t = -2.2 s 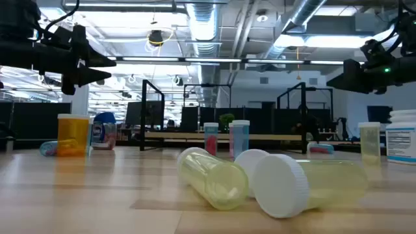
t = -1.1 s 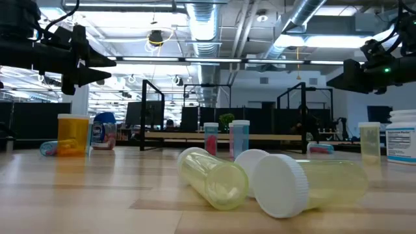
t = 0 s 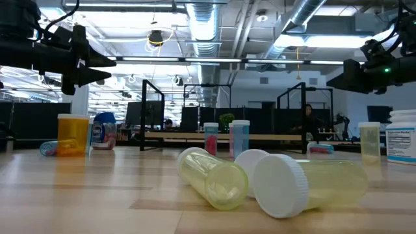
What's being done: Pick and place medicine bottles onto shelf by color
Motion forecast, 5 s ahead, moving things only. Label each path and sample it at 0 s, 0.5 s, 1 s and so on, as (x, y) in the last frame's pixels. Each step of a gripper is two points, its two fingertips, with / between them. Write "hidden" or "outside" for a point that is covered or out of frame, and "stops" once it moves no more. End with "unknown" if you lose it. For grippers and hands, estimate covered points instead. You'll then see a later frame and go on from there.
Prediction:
robot's right gripper: (326, 86)/(335, 89) (326, 86)/(335, 89) (328, 85)/(337, 89) (324, 71)/(332, 80) (326, 43)/(331, 54) (316, 52)/(325, 61) (329, 65)/(343, 72) (345, 79)/(363, 83) (352, 85)/(369, 88) (366, 85)/(394, 85) (377, 87)/outside

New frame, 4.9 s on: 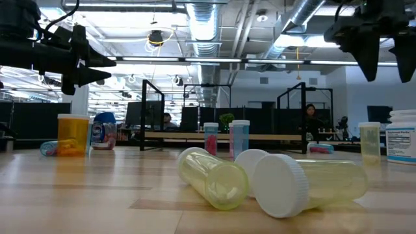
white medicine bottle with blue label: (408, 136) (408, 136) (408, 136) (407, 137) (396, 134) (358, 117) (320, 100) (289, 103) (274, 113) (270, 121) (268, 121)
robot's right gripper: (375, 83)/(415, 81) (379, 106)/outside (382, 130)/outside (380, 129)/outside (389, 129)/outside (360, 111)/(382, 113) (322, 92)/(327, 95) (290, 93)/(286, 95) (277, 109)/(271, 110) (272, 116)/(269, 117) (269, 116)/(264, 117)

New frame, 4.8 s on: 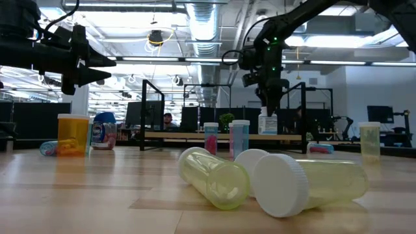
robot's right gripper: (270, 116)/(266, 117) (266, 116)/(261, 116) (260, 100)/(257, 102) (269, 48)/(271, 57) (311, 58)/(322, 67) (333, 75)/(349, 88) (349, 94)/(375, 105) (359, 120)/(384, 125) (356, 129)/(375, 129) (360, 136)/(375, 135) (360, 135)/(368, 135)

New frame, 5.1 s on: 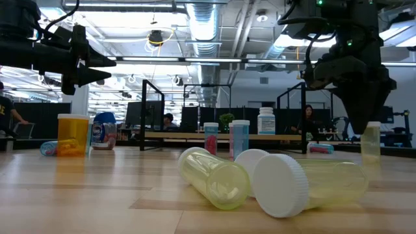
yellow pill bottle with white cap: (370, 142) (352, 130) (306, 112) (292, 115) (278, 117) (269, 119) (270, 121) stops
robot's right gripper: (360, 135)/(367, 135) (340, 122)/(348, 123) (298, 106)/(303, 107) (271, 107)/(274, 108) (272, 113)/(276, 113) (265, 112)/(268, 113) (269, 120)/(270, 120) (268, 122)/(268, 121) (268, 121)/(269, 120) (272, 94)/(274, 95) (303, 66)/(309, 72)

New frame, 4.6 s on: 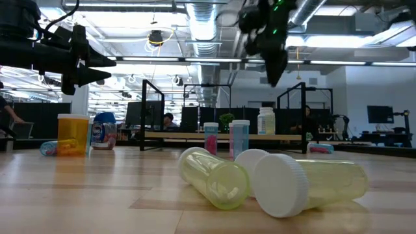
robot's left gripper: (112, 76)/(116, 67) (112, 76)/(116, 67) (112, 76)/(116, 67) (112, 76)/(116, 67) (109, 76)/(115, 66) (117, 53)/(114, 36) (117, 44)/(112, 25) (115, 37)/(109, 17) (114, 33)/(106, 13) stops
robot's right gripper: (273, 84)/(277, 86) (316, 66)/(323, 73) (380, 78)/(381, 87) outside outside outside (372, 96)/(342, 98) (270, 93)/(260, 95) (252, 108)/(243, 113) (247, 130)/(238, 131) (244, 130)/(241, 131)

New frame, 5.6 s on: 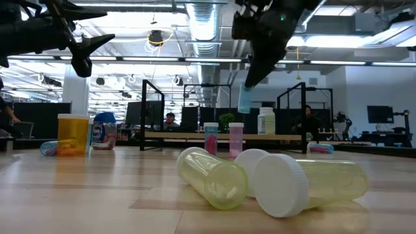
blue pill bottle with white cap: (245, 98) (251, 105) (243, 114) (242, 122) stops
robot's left gripper: (115, 35)/(108, 16) (116, 41)/(112, 23) (116, 42)/(113, 24) (116, 42)/(113, 25) (116, 42)/(113, 25) (116, 42)/(113, 25) (116, 42)/(113, 25) (116, 42)/(113, 25) (116, 40)/(112, 23) (114, 35)/(107, 15) (115, 37)/(109, 18)
robot's right gripper: (246, 87)/(246, 91) (248, 96)/(252, 98) (237, 107)/(240, 107) (238, 116)/(242, 116) (241, 121)/(244, 121) (239, 120)/(243, 120) (236, 119)/(241, 119) (231, 95)/(236, 97) (237, 84)/(237, 88) (236, 74)/(233, 79) (242, 105)/(240, 107)

